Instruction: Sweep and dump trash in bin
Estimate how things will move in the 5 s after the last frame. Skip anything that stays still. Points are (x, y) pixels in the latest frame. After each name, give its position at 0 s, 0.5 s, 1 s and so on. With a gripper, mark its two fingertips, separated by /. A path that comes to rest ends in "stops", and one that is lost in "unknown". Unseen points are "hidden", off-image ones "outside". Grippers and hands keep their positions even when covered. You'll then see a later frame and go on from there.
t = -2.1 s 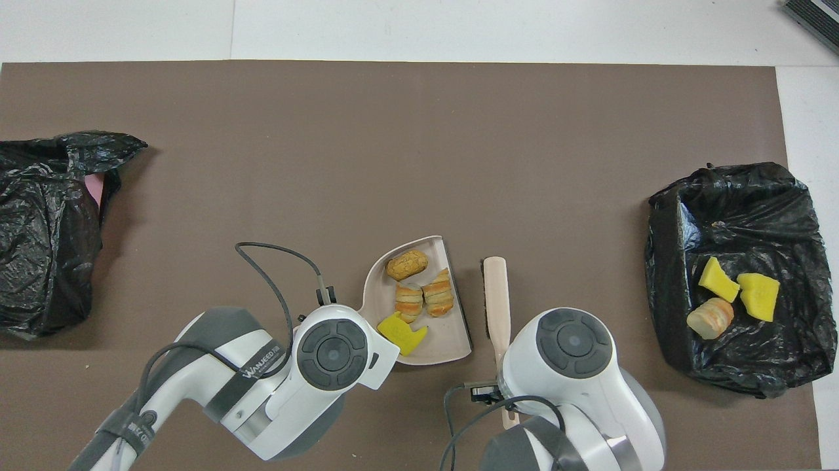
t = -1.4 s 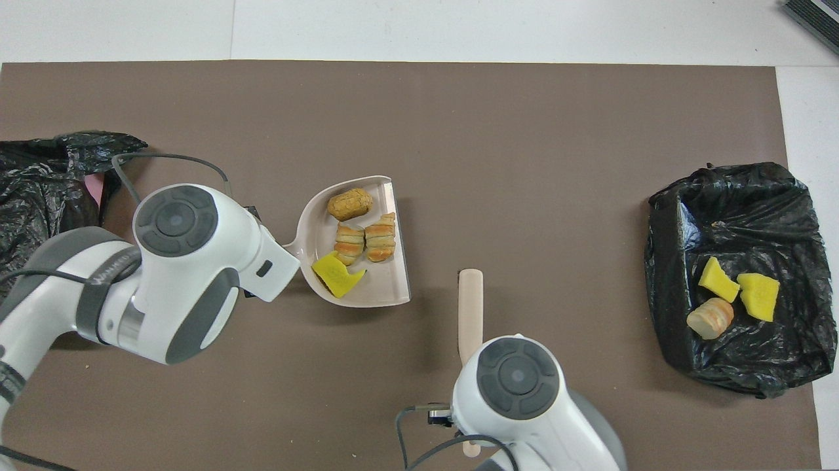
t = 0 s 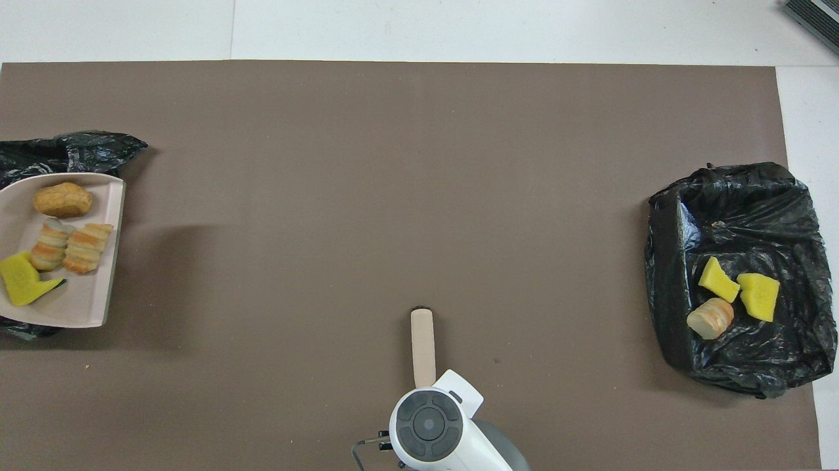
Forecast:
beige dustpan: (42, 249) (7, 262) hidden hidden hidden hidden hidden hidden (118, 246) (233, 237) (313, 227)
brown oval nugget: (62, 199) (1, 212) hidden (17, 203) (33, 206) (37, 208) (37, 208) (37, 208) hidden hidden (37, 208)
striped pastry piece: (50, 246) hidden hidden (3, 246) (8, 254) (8, 254) (8, 254) (8, 254) hidden hidden (8, 254)
striped pastry piece: (87, 247) (10, 258) (9, 245) (37, 264) (37, 264) (37, 264) (37, 264) (37, 264) hidden hidden hidden
yellow sponge piece: (26, 279) hidden hidden hidden hidden hidden (0, 228) (0, 228) hidden hidden (0, 228)
left gripper: outside outside outside outside outside outside outside outside outside (160, 315)/(175, 324) (273, 305)/(289, 311)
right gripper: (413, 433)/(444, 433) (466, 350)/(499, 350) (527, 289)/(560, 289) (676, 224)/(711, 224) (699, 218)/(734, 218) outside outside outside outside outside outside

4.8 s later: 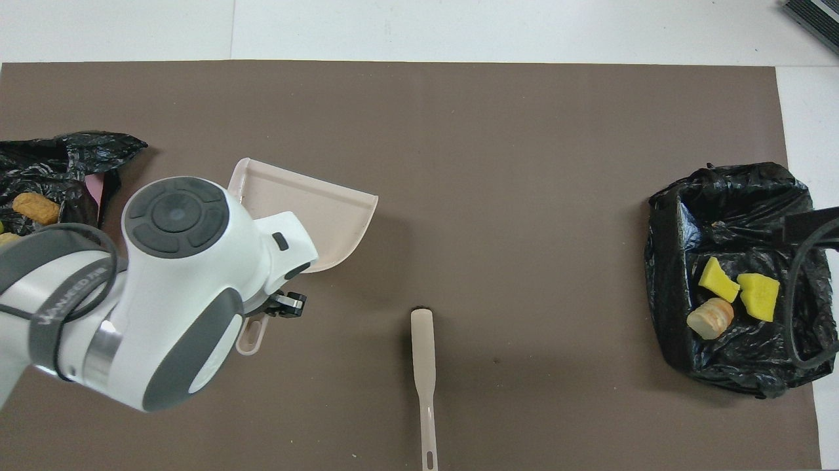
beige dustpan: (296, 230) (347, 220) (384, 216) (413, 215) (419, 209) stops
left gripper: (249, 310)/(265, 317) (322, 296)/(337, 300) (374, 281)/(390, 282) (399, 268)/(416, 269) (319, 203)/(351, 212) (233, 175)/(265, 186) (111, 149)/(142, 162) (19, 155)/(49, 167) (3, 167)/(29, 178) outside outside

